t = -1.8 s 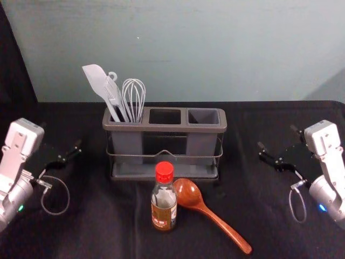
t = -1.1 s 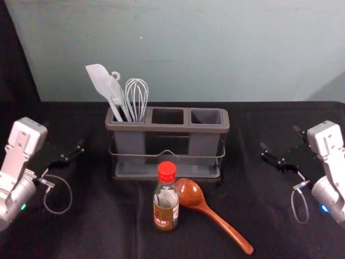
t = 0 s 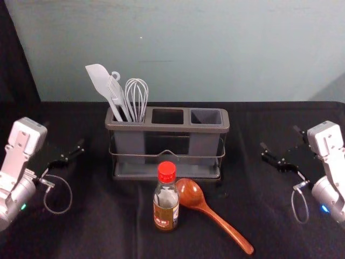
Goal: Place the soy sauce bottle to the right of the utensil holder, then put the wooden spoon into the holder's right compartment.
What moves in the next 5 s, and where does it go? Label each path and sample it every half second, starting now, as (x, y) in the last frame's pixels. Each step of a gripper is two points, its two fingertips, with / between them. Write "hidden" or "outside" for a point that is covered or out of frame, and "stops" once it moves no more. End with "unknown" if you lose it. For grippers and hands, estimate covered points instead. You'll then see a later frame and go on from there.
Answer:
robot's right gripper: (262, 145)/(292, 128) (262, 145)/(292, 128) (263, 141)/(294, 124) (267, 139)/(302, 119) (265, 169)/(297, 145) (239, 202)/(263, 168) (220, 225)/(239, 183) (200, 229)/(217, 184) (179, 203)/(197, 166) (161, 193)/(180, 160) (147, 191)/(166, 158)

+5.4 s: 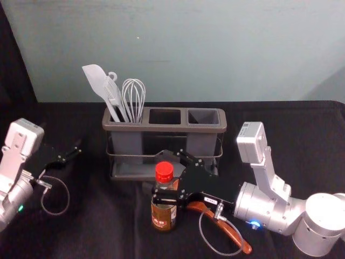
soy sauce bottle with red cap: (165, 198) (165, 198) (165, 198) (166, 197) (167, 196) (188, 195) (226, 192) (267, 182) (266, 163) (258, 147) (250, 140)
robot's right gripper: (145, 186)/(165, 154) (145, 180)/(166, 149) (145, 181)/(166, 150) (148, 175)/(161, 155) (151, 171)/(159, 159) (155, 170)/(163, 157) (214, 171)/(223, 158) (260, 156)/(270, 147) (260, 137)/(270, 128) (250, 118)/(260, 110) (242, 113)/(252, 106)

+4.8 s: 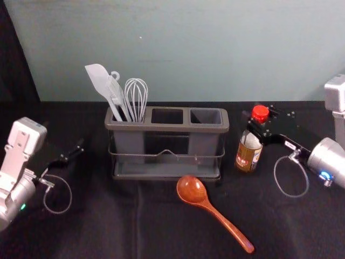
robot's right gripper: (244, 114)/(254, 107) (240, 113)/(249, 106) (239, 114)/(248, 107) (238, 114)/(248, 107) (233, 117)/(253, 103) (231, 119)/(256, 101) (241, 111)/(269, 91) (251, 115)/(281, 90) (214, 162)/(239, 132) (192, 191)/(214, 163) (184, 199)/(204, 175)

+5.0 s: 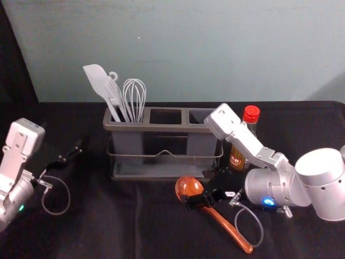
robot's right gripper: (184, 199)/(204, 175) (183, 202)/(205, 179) (182, 206)/(204, 184) (181, 207)/(204, 185) (179, 207)/(202, 185) (174, 208)/(196, 186) (174, 206)/(196, 183) (171, 206)/(192, 181) (169, 207)/(190, 182) stops

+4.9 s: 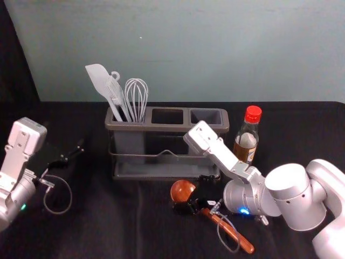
wooden spoon: (206, 212) (205, 198) (204, 185) (197, 139) (191, 94) (183, 61) (180, 62) (183, 71) (190, 78) (201, 81) (208, 88)
robot's right gripper: (171, 205)/(188, 184) (171, 204)/(188, 184) (169, 175)/(189, 151) (167, 131)/(191, 102) (158, 84)/(182, 50) (152, 47)/(173, 18) (150, 48)/(170, 22) (151, 56)/(169, 31) (162, 64)/(180, 39) (177, 65)/(196, 39) (189, 71)/(208, 44)

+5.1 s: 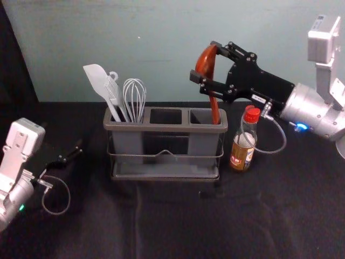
wooden spoon: (210, 89) (214, 96) (207, 101) (202, 109) (200, 116) (200, 117) (196, 119) stops
robot's right gripper: (193, 73)/(212, 47) (199, 79)/(218, 54) (192, 85)/(210, 60) (187, 95)/(204, 71) (186, 102)/(203, 78) (186, 102)/(204, 79) (185, 104)/(206, 76) (186, 102)/(208, 75) (198, 105)/(225, 78) (205, 119)/(235, 91) (203, 143)/(232, 115)

